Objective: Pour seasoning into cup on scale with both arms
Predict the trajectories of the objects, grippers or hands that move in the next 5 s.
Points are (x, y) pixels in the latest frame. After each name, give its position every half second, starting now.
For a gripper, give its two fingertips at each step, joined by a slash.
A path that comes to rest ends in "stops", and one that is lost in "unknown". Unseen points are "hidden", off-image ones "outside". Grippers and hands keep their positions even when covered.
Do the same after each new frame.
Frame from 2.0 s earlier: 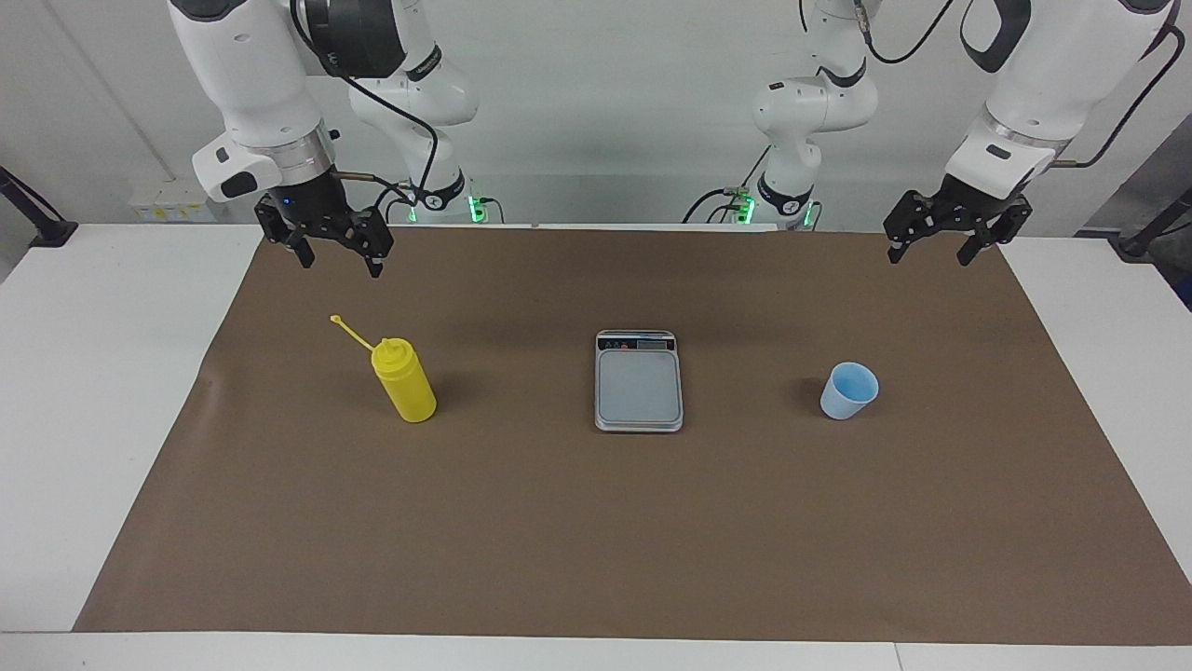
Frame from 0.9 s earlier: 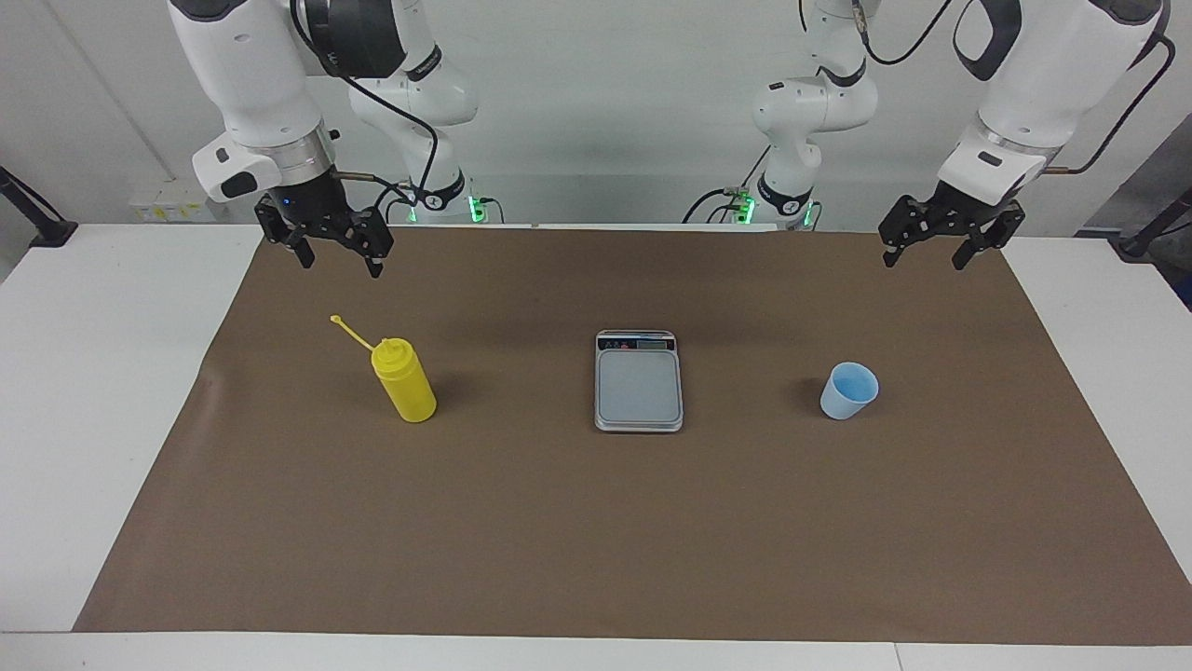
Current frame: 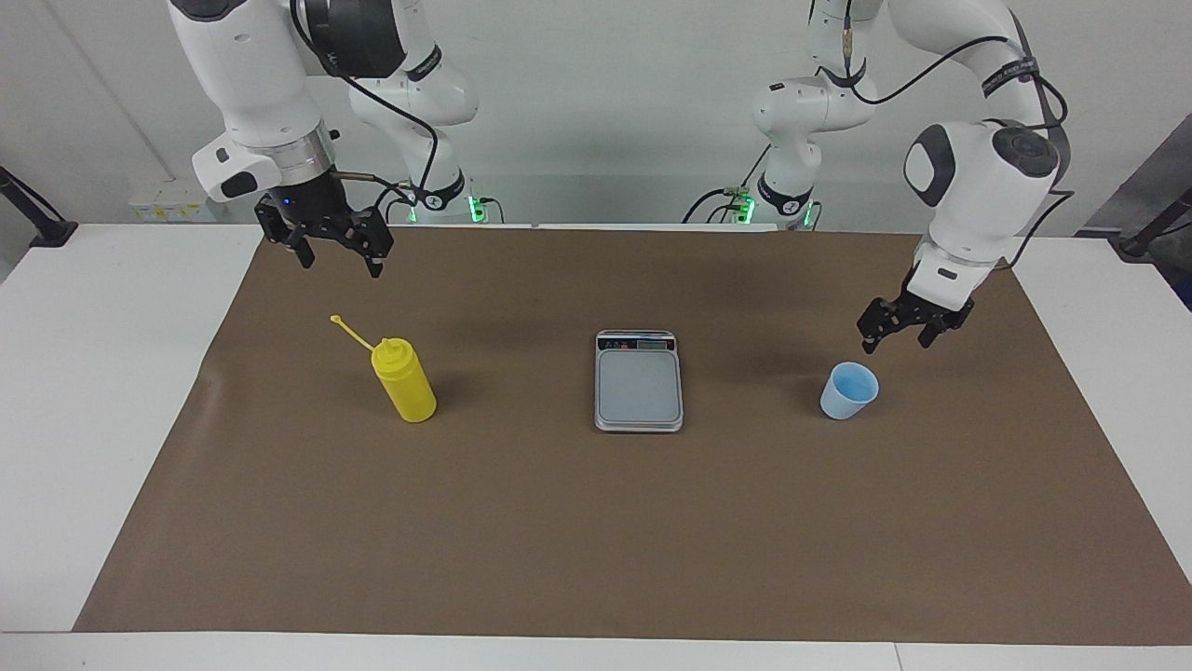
light blue cup: (849, 390) (849, 390) (849, 390) (852, 392) (832, 381) (747, 358) (662, 344) (643, 363) stops
robot's left gripper: (873, 348)/(925, 342) (857, 373)/(902, 362) (849, 391)/(889, 378) (862, 391)/(868, 390) (868, 384)/(869, 384) (766, 361)/(768, 361) (677, 349)/(679, 349) (661, 366)/(662, 366) (659, 373)/(660, 373) (646, 375)/(680, 373) (738, 365)/(794, 358)
robot's right gripper: (312, 263)/(375, 272) (312, 263)/(375, 272) (312, 263)/(375, 272) (312, 263)/(375, 272) (312, 263)/(375, 272) (312, 263)/(375, 272) (312, 263)/(375, 272) (312, 263)/(375, 272) (302, 263)/(364, 273) (300, 260)/(362, 271) (296, 266)/(349, 284)

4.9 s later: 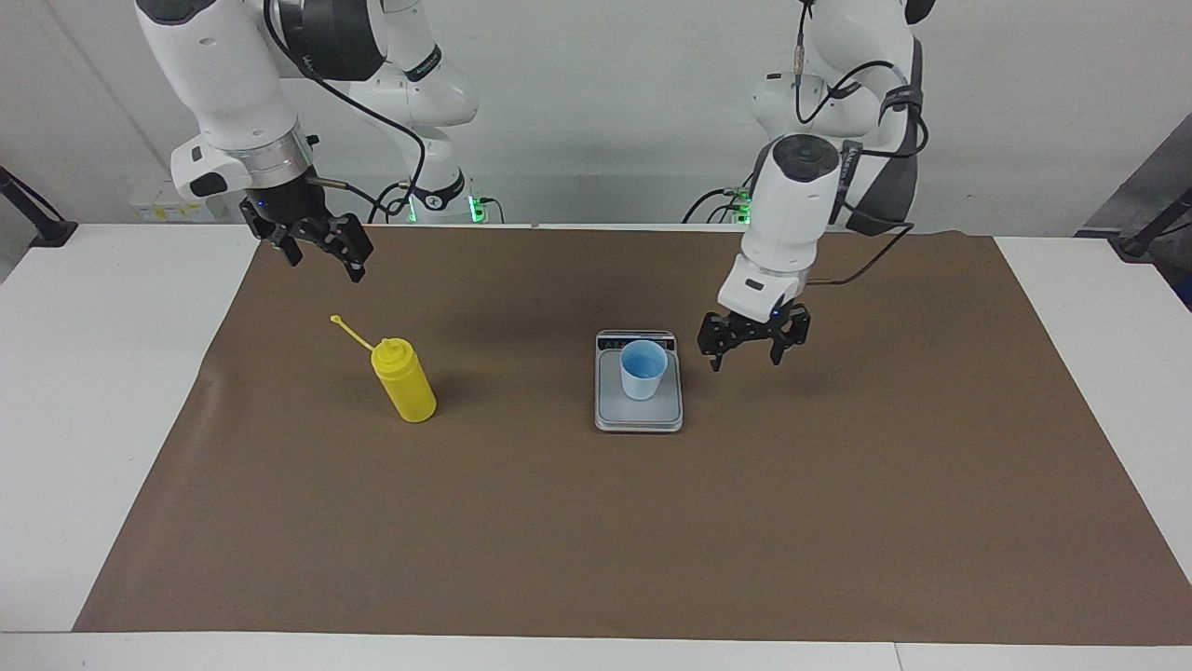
yellow squeeze bottle: (402, 378) (402, 378) (402, 378) (402, 378) (403, 378) (404, 377) (416, 385) (465, 397) (515, 399) (552, 395) (569, 396)
robot's left gripper: (720, 369)/(775, 362) (790, 345)/(850, 341) (868, 314)/(931, 314) (898, 286)/(962, 287) (903, 261)/(968, 262) (896, 263)/(960, 264) stops
robot's right gripper: (298, 262)/(355, 278) (283, 297)/(308, 325) (323, 353)/(329, 393) (353, 372)/(353, 416) (387, 366)/(385, 412) (405, 358)/(403, 401) (417, 371)/(414, 401) (467, 387)/(464, 414) (516, 389)/(515, 416) (556, 383)/(563, 407) (567, 382)/(582, 403)

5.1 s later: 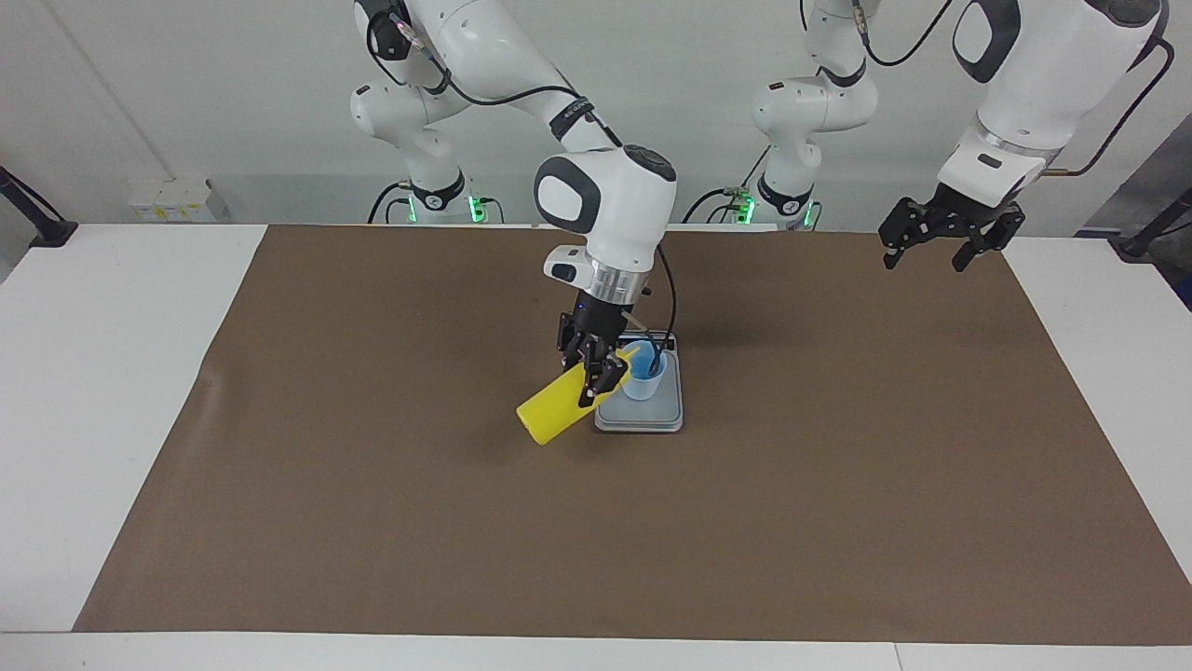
yellow squeeze bottle: (572, 397) (575, 405) (588, 406) (592, 403) (581, 397) (565, 387) (539, 391) (504, 386) (466, 371) (451, 366) (445, 371)
robot's right gripper: (567, 385)/(583, 405) (566, 398)/(588, 413) (581, 397)/(608, 407) (587, 395)/(614, 404) (572, 386)/(593, 396) (559, 376)/(562, 394) (551, 379)/(543, 404) (508, 386)/(497, 414) (471, 361)/(463, 388) (458, 354)/(449, 379) (447, 341)/(429, 386)

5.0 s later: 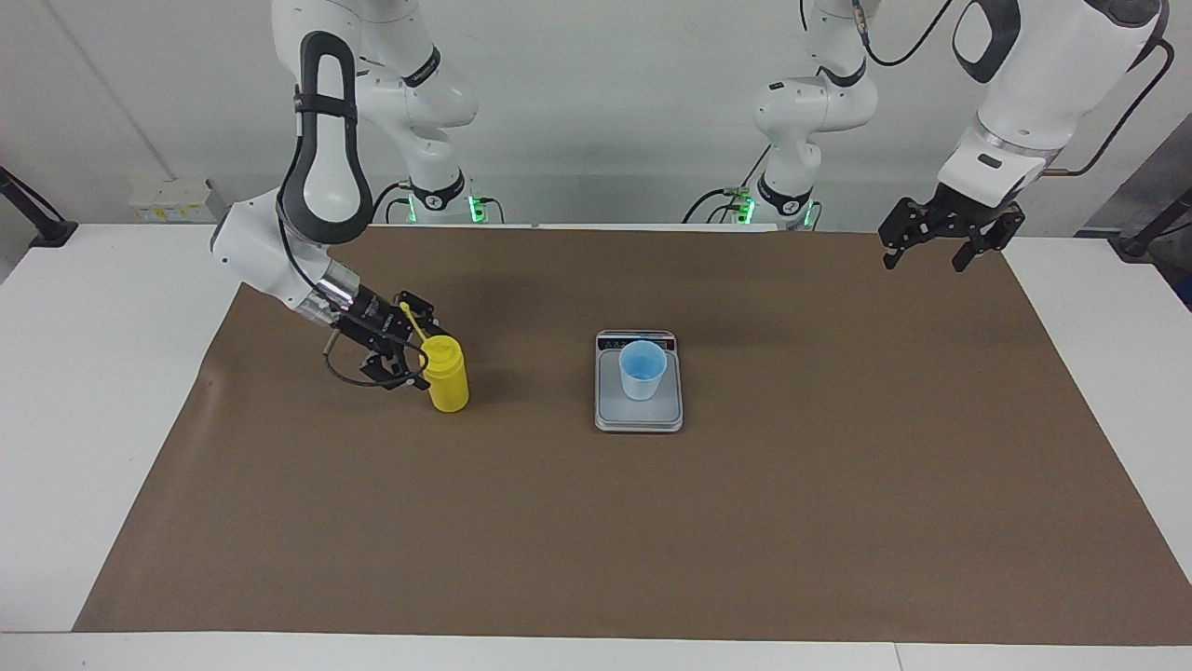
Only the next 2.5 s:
robot's right gripper: (447, 341)/(429, 386) (399, 334)/(390, 375) (345, 319)/(359, 351) (374, 293)/(422, 305) (347, 274)/(406, 283) (299, 254)/(363, 266)

